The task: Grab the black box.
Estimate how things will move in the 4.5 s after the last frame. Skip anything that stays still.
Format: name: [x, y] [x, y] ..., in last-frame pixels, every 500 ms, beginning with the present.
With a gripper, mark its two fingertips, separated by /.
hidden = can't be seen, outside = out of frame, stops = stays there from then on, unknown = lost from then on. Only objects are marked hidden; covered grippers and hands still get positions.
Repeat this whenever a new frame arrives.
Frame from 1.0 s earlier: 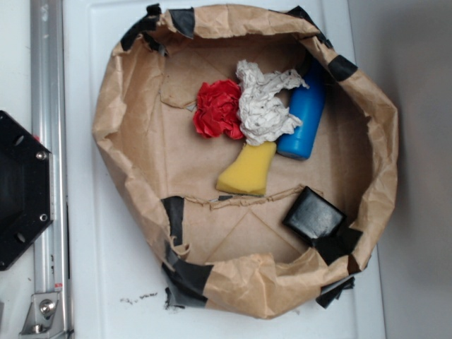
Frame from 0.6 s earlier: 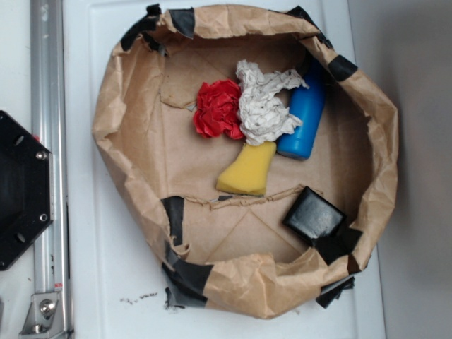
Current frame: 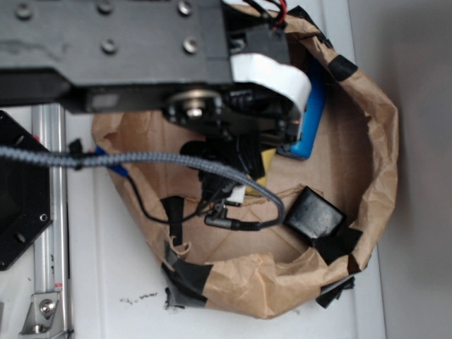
black robot gripper: [198, 102]/[275, 120] [241, 144]/[312, 163] [261, 191]/[326, 206] [285, 198]/[331, 212] [282, 188]/[304, 195] [253, 139]/[290, 151] [232, 140]/[308, 165] [276, 192]/[338, 215] [297, 215]/[335, 233] [268, 184]/[311, 201]

